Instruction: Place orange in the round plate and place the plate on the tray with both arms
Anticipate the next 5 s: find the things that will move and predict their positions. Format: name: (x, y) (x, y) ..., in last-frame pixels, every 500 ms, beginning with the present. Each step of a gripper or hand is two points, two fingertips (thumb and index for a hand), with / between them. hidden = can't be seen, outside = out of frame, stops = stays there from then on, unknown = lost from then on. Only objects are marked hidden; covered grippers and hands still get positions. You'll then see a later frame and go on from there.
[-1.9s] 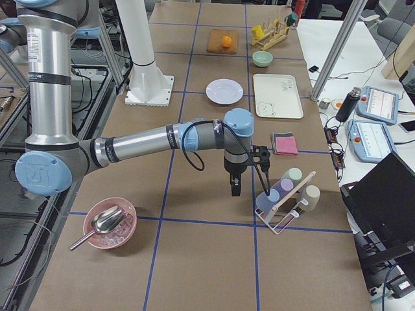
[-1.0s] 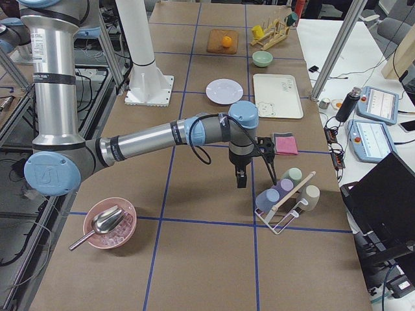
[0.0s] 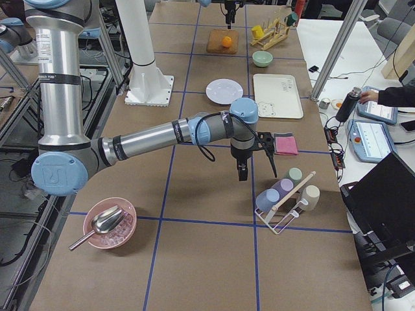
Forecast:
orange: (226, 41) (226, 41) (226, 41) (226, 41) (227, 55) (229, 71) (224, 84) (224, 93) stops
right gripper (near arm): (243, 181)/(243, 178) (243, 182)/(243, 178) (243, 182)/(243, 179) (243, 183)/(243, 180) (242, 176)/(242, 173) (242, 168)/(242, 164) (242, 160)/(242, 157) (242, 151)/(242, 149) (239, 136)/(239, 134) (230, 118)/(230, 116) (221, 100)/(221, 97)
left gripper (far arm): (229, 29)/(229, 25) (226, 41)/(226, 37) (226, 43)/(226, 39) (226, 46)/(226, 40) (228, 59)/(228, 54) (231, 76)/(230, 70) (227, 88)/(226, 83) (226, 94)/(224, 88) (233, 74)/(233, 69) outside outside
human hand: (360, 102)/(358, 97) (344, 100)/(341, 97) outside outside outside outside outside outside outside outside outside

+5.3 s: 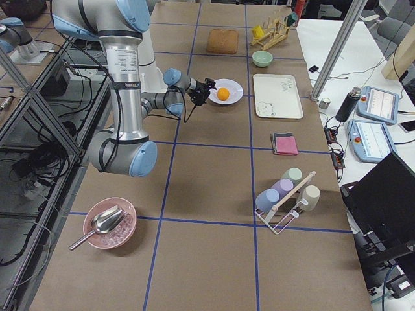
orange: (223, 94) (223, 94) (223, 94) (226, 94) (235, 91) (247, 86) (260, 85) (271, 88) (281, 91) hidden hidden
round white plate: (224, 91) (224, 91) (224, 91) (226, 91) (231, 88) (242, 84) (253, 84) (265, 88) (274, 92) stops
right gripper (near arm): (215, 88)/(215, 85) (213, 95)/(212, 92) (215, 96)/(214, 93) (217, 96)/(217, 94) (222, 94)/(222, 92) (233, 89)/(233, 87) (244, 88)/(244, 86) (255, 93)/(256, 88) (262, 97)/(264, 90) (261, 112)/(265, 109) (258, 141)/(261, 140)

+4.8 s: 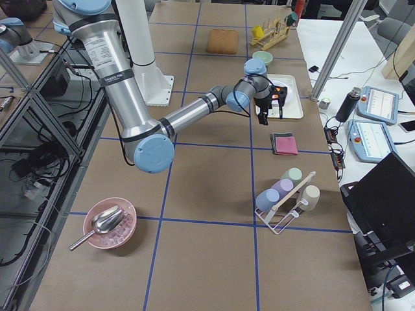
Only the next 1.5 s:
right gripper (near arm): (263, 125)/(267, 124) (252, 159)/(255, 158) (242, 193)/(243, 191) (232, 224)/(232, 220)

